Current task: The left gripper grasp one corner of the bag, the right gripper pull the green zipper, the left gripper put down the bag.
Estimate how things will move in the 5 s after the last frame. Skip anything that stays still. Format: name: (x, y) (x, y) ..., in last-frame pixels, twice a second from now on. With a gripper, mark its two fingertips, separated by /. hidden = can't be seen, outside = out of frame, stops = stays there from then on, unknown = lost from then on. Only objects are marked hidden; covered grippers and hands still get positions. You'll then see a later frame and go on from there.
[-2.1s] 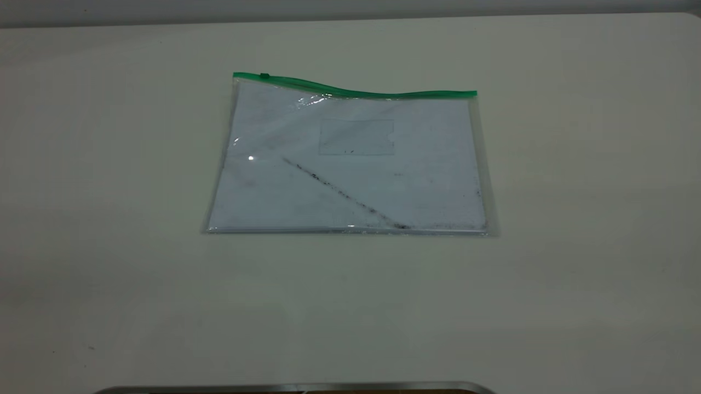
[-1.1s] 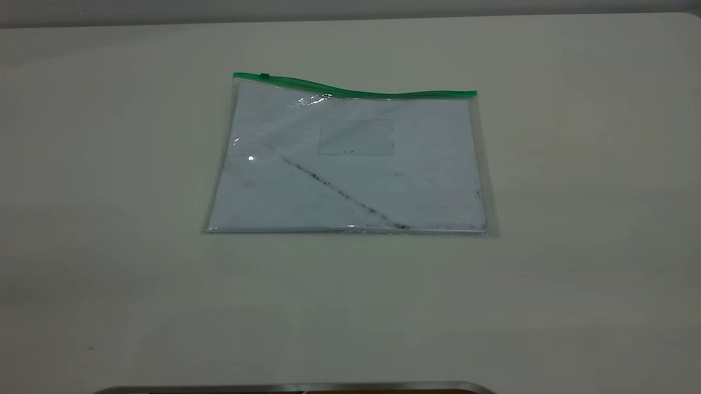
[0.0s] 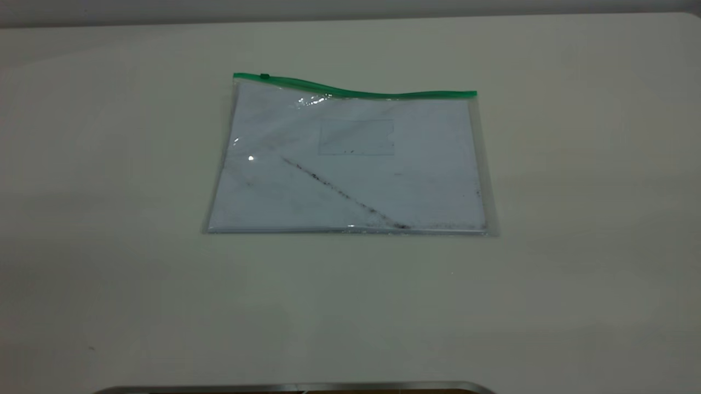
clear document bag with green zipper: (352, 160) (352, 160) (352, 160) (352, 160) (352, 160) (351, 159) (348, 156) (350, 157) (345, 178) (345, 185) (344, 184)
robot's left gripper: outside outside outside/(21, 41) (142, 68)/(174, 61) (216, 105)/(241, 97) (254, 112)/(278, 105) (263, 115)/(265, 115) (276, 83)/(276, 86) (274, 92)/(273, 97) (285, 91)/(284, 96) (286, 91)/(284, 96)
robot's right gripper: outside outside outside (442, 8)/(475, 2) (438, 7)/(471, 2) (440, 5)/outside (428, 14)/(461, 7) outside (346, 37)/(367, 24) (299, 56)/(319, 42) (295, 66)/(315, 55)

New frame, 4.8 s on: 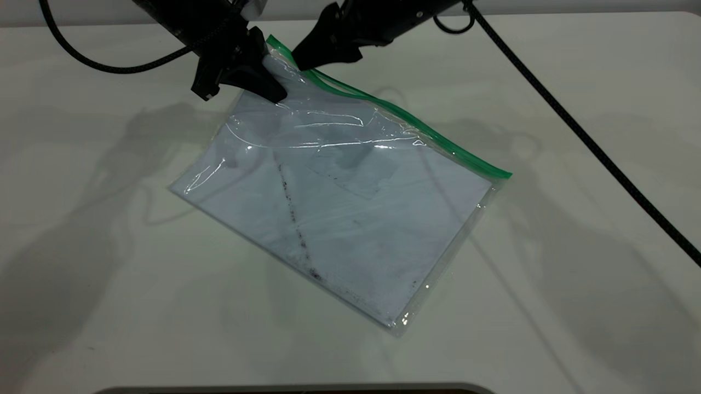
clear document bag with green zipper: (344, 184) (344, 184) (343, 183) (339, 180) (322, 167) (305, 154) (292, 144) (285, 139) (267, 132) (257, 129) (239, 112)
robot's left gripper: (285, 91)/(284, 96) (286, 90)/(284, 95) (290, 85)/(288, 90) (290, 85)/(288, 90) (292, 84)/(291, 87) (283, 66)/(283, 68) (273, 35)/(272, 38) (273, 32)/(273, 34) (262, 18)/(262, 20) (259, 15)/(258, 17) outside
robot's right gripper: (295, 57)/(315, 45) (293, 60)/(312, 50) (287, 64)/(303, 55) (290, 62)/(298, 58) (294, 60)/(295, 59) (300, 54)/(301, 53) (305, 46)/(307, 45) (306, 43)/(307, 42) (304, 42)/(306, 42) (305, 57)/(307, 56) (330, 83)/(332, 82)

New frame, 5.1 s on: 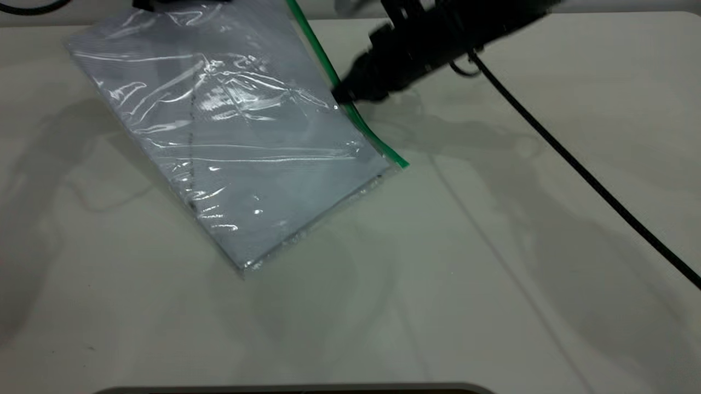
clear document bag with green zipper: (235, 108) (248, 102) (268, 107) (298, 132) (327, 157) stops
robot's left gripper: outside outside outside (288, 44)/(289, 46) (244, 8)/(262, 9) outside outside outside outside outside outside
robot's right gripper: (341, 98)/(343, 97) (406, 133)/(407, 132) (433, 137)/(437, 133) outside outside outside outside outside outside outside outside

